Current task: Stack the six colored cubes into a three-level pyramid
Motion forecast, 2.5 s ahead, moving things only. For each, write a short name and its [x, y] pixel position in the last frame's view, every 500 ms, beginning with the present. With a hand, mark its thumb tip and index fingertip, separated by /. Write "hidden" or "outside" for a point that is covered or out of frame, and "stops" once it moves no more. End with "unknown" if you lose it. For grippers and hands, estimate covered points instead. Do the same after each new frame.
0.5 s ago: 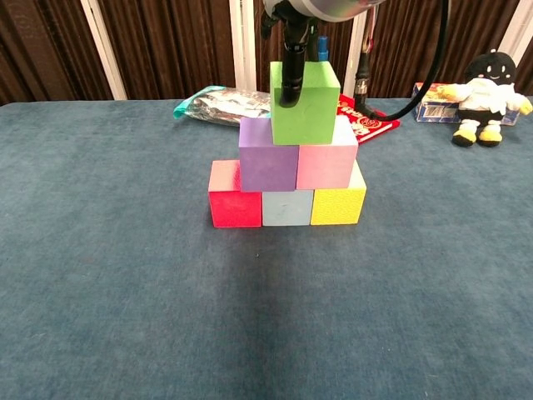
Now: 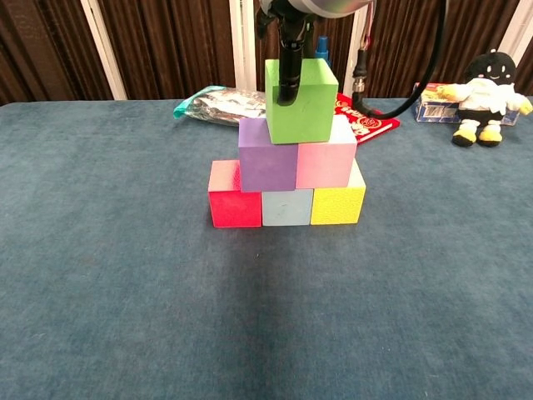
black robot hand: [286, 101]/[284, 77] [287, 100]/[284, 71] [298, 83]/[288, 18] outside outside outside

